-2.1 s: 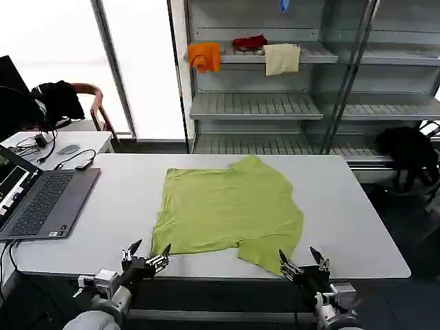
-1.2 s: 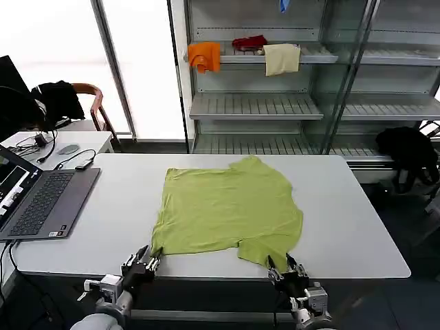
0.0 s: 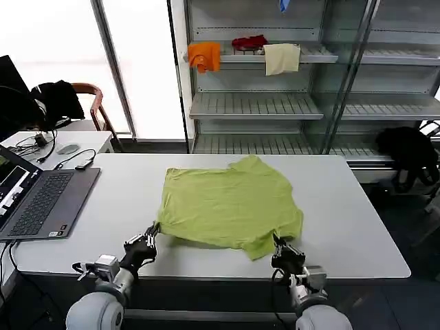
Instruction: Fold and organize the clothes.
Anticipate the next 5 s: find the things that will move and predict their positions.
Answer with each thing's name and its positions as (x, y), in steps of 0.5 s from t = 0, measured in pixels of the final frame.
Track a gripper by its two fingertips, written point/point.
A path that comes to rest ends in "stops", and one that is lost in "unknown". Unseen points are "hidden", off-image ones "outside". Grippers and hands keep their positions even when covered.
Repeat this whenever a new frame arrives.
green T-shirt: (231, 206) (230, 195) (230, 194) (229, 193) (229, 192) (229, 192) (229, 192) (229, 193) (228, 196) (223, 208) (217, 222)
robot's left gripper: (157, 222)/(157, 222) (157, 202)/(157, 202) (158, 197)/(159, 197) (148, 196)/(169, 196) (145, 192)/(166, 192) (151, 205)/(172, 207) (155, 212)/(170, 213) (164, 216)/(164, 216) (166, 217)/(166, 217) (154, 225)/(154, 225) (144, 243)/(144, 243)
robot's right gripper: (275, 224)/(275, 224) (276, 200)/(276, 200) (274, 188)/(274, 188) (261, 181)/(282, 180) (265, 178)/(286, 177) (278, 196)/(299, 195) (291, 205)/(296, 205) (291, 208)/(291, 208) (288, 209)/(288, 209) (286, 225)/(286, 225) (283, 248)/(283, 248)

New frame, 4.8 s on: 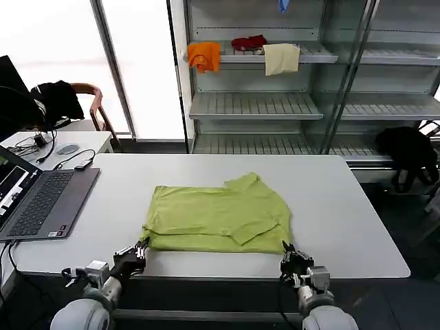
green T-shirt: (219, 218) (214, 229) (214, 229) (214, 229) (214, 229) (214, 229) (214, 229) (214, 229) (213, 228) (212, 232) (212, 236)
robot's left gripper: (148, 236)/(148, 236) (128, 253)/(152, 255) (109, 237)/(135, 238) (122, 209)/(146, 210) (140, 194)/(160, 197) (142, 193)/(161, 196) (149, 194)/(159, 196) (156, 196)/(157, 196) (154, 192)/(154, 193) (151, 196)/(151, 196) (151, 209)/(151, 209)
robot's right gripper: (284, 240)/(284, 240) (271, 254)/(297, 251) (279, 234)/(305, 231) (262, 198)/(285, 196) (252, 184)/(273, 183) (247, 180)/(267, 178) (252, 185)/(256, 185) (251, 187)/(251, 187) (246, 179)/(246, 179) (250, 186)/(250, 186) (259, 204)/(259, 204)

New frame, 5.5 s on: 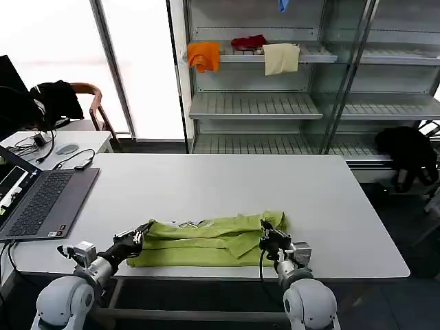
green T-shirt: (212, 241) (212, 241) (212, 241) (212, 241) (213, 241) (208, 241) (179, 237) (146, 232) (155, 234) (166, 235) (169, 236)
robot's left gripper: (150, 220)/(150, 220) (136, 224)/(157, 228) (130, 226)/(153, 229) (122, 236)/(146, 234) (140, 239)/(140, 239) (145, 240)/(145, 240) (130, 227)/(130, 227) (79, 202)/(79, 202) (103, 202)/(103, 202) (153, 206)/(154, 206) (183, 220)/(183, 220)
robot's right gripper: (262, 217)/(262, 217) (262, 228)/(286, 225) (273, 217)/(298, 216) (269, 199)/(295, 199) (271, 195)/(296, 196) (272, 194)/(297, 195) (275, 195)/(300, 196) (277, 199)/(302, 201) (277, 202)/(302, 204) stops

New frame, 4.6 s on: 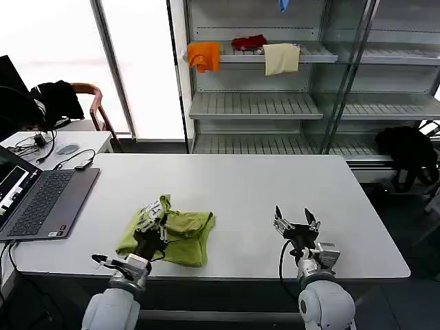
green T-shirt: (168, 235) (169, 236) (171, 237) (173, 237) (173, 237) (173, 237) (171, 237) (162, 233) (153, 230) (135, 222) (94, 204)
robot's left gripper: (161, 209)/(161, 209) (186, 221)/(186, 221) (189, 225)/(212, 235) (203, 229)/(226, 239) (157, 210)/(181, 213) (127, 220)/(149, 219) (130, 225)/(148, 225) (143, 229)/(144, 229) (145, 228)/(145, 228) (115, 211)/(115, 211) (71, 177)/(71, 177)

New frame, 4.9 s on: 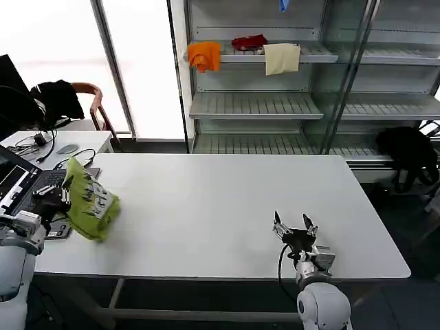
green T-shirt: (89, 202) (113, 212) (168, 215) (204, 217) (210, 217) (210, 217) (212, 217) (216, 217) stops
robot's left gripper: (73, 182)/(73, 182) (115, 193)/(116, 193) (188, 206)/(188, 206) (223, 193)/(245, 204) (229, 176)/(253, 187) (178, 175)/(203, 181) (162, 182)/(188, 185) (153, 188)/(178, 191) (147, 195)/(172, 197) (134, 195)/(159, 197) (127, 199)/(151, 200)
robot's right gripper: (277, 208)/(301, 209) (286, 215)/(310, 217) (291, 214)/(315, 217) (290, 212)/(314, 214) (267, 208)/(289, 211) (249, 216)/(249, 216) (244, 219)/(244, 219) (248, 214)/(252, 215) (253, 215)/(274, 217) (291, 214)/(315, 212) (305, 214)/(330, 210)

